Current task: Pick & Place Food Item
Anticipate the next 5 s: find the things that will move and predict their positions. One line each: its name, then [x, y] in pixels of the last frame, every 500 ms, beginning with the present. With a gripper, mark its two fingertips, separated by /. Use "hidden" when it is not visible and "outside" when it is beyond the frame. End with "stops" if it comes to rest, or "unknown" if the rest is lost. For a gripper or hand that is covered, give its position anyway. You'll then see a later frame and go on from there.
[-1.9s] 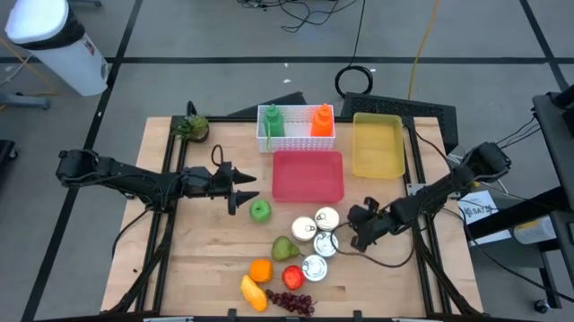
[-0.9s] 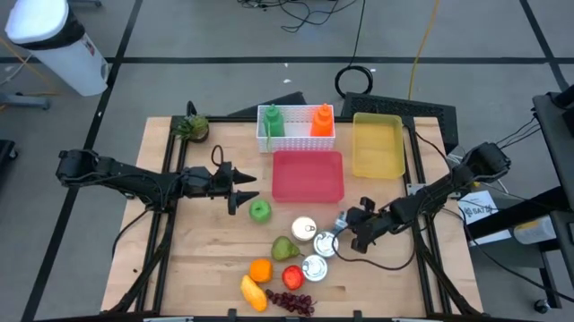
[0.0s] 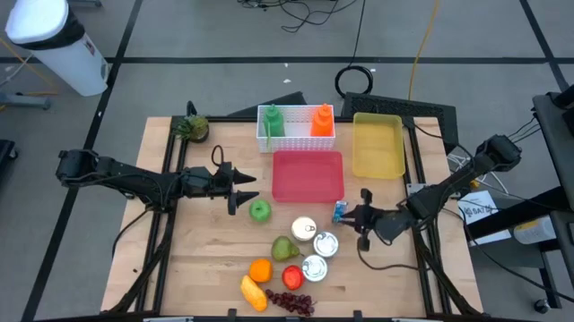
robot's right gripper: [339, 220]/[339, 216] [327, 232]/[326, 212] [338, 240]/[335, 224] [352, 228]/[353, 216] [346, 213]/[349, 202] [339, 220]/[342, 203] [340, 216]/[344, 203] [341, 214]/[344, 204] [332, 215]/[333, 205] [327, 220]/[330, 203] [337, 232]/[338, 217]

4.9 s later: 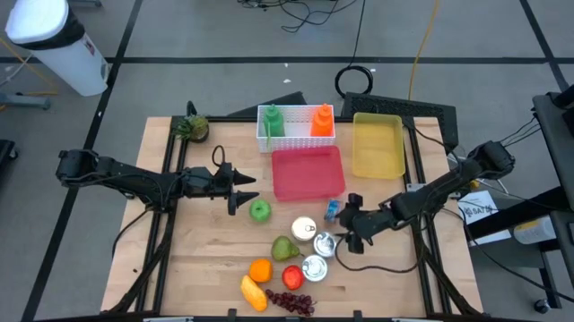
blue-labelled can: [332, 211] [330, 210] [329, 208] [327, 207] [327, 205] [326, 206] [333, 191] [342, 171] [354, 150] [375, 129] [377, 134]
robot's right gripper: [335, 233]/[335, 218] [345, 223]/[348, 210] [338, 215]/[342, 203] [330, 219]/[335, 205] [326, 212]/[333, 200] [327, 212]/[331, 202] [328, 202]/[332, 192] [332, 186]/[339, 176] [357, 149]/[366, 141] [378, 130]/[386, 122] [381, 133]/[387, 123]

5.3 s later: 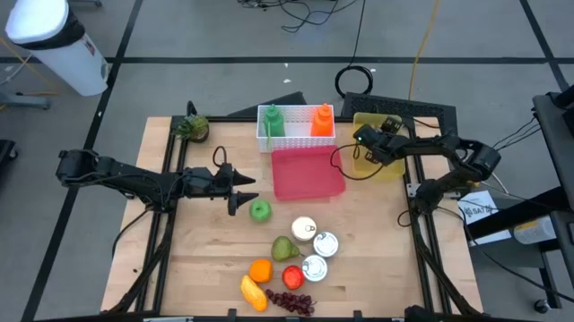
robot's right gripper: [380, 136]/[387, 126] [375, 144]/[383, 134] [376, 142]/[384, 132] [374, 148]/[385, 135] [364, 144]/[379, 132] [336, 180]/[342, 165] [329, 239]/[325, 219] [333, 240]/[333, 239] [334, 244]/[334, 244] [333, 245]/[333, 245] [335, 240]/[335, 240]

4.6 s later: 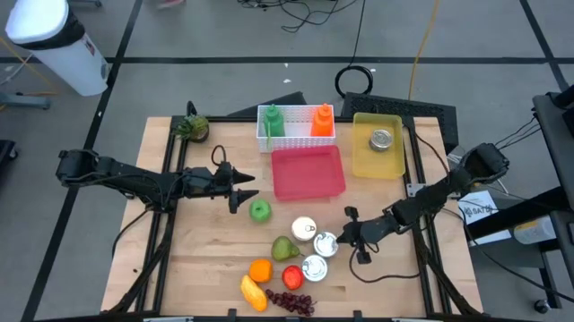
silver can with teal label: [326, 244] [326, 244] [327, 243] [332, 238] [334, 235] [334, 234] [332, 231] [329, 226] [329, 223] stops
robot's right gripper: [335, 241]/[335, 241] [335, 240]/[335, 240] [337, 241]/[337, 241] [344, 238]/[344, 238] [343, 223]/[343, 223] [338, 224]/[338, 212] [336, 235]/[332, 217] [332, 231]/[330, 214] [337, 222]/[339, 205] [338, 226]/[341, 210] [331, 232]/[335, 216]

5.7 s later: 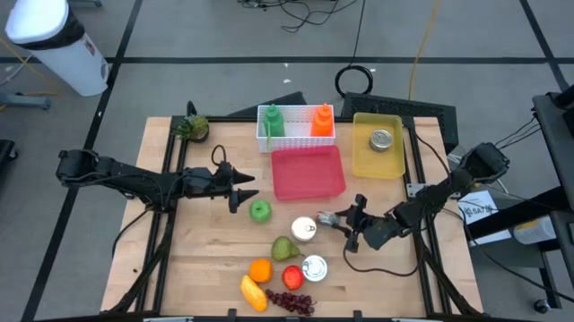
silver can with teal label: [328, 219] [334, 199] [343, 178] [361, 158] [380, 137] [379, 133] [370, 132] [365, 132] [365, 137] stops
robot's right gripper: [332, 224]/[334, 215] [333, 225]/[334, 215] [354, 172]/[361, 165] [370, 140]/[378, 135] [385, 136]/[392, 131] [376, 142]/[383, 135] [375, 141]/[383, 134] [376, 143]/[384, 136] [372, 156]/[378, 152] [388, 144]/[389, 144] [379, 146]/[380, 145]

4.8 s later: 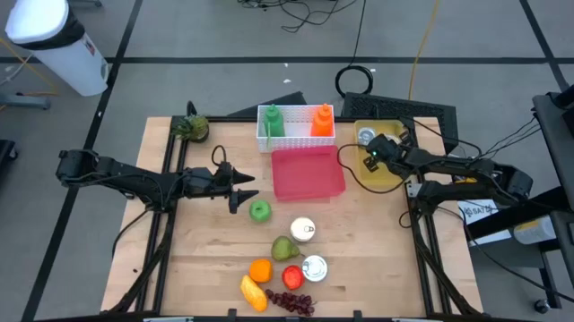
silver can with reddish label: [314, 267] [314, 267] [314, 267] [314, 267] [314, 267] [320, 267] [325, 267] [327, 267] [327, 264] [325, 259] [320, 248]
robot's right gripper: [384, 141]/[384, 141] [360, 158]/[360, 158] [332, 193]/[332, 193] [326, 257]/[326, 257] [324, 265]/[324, 265] [329, 260]/[329, 260] [331, 246]/[331, 246] [328, 235]/[328, 232] [330, 261]/[323, 242] [332, 266]/[324, 247] [326, 260]/[320, 242]

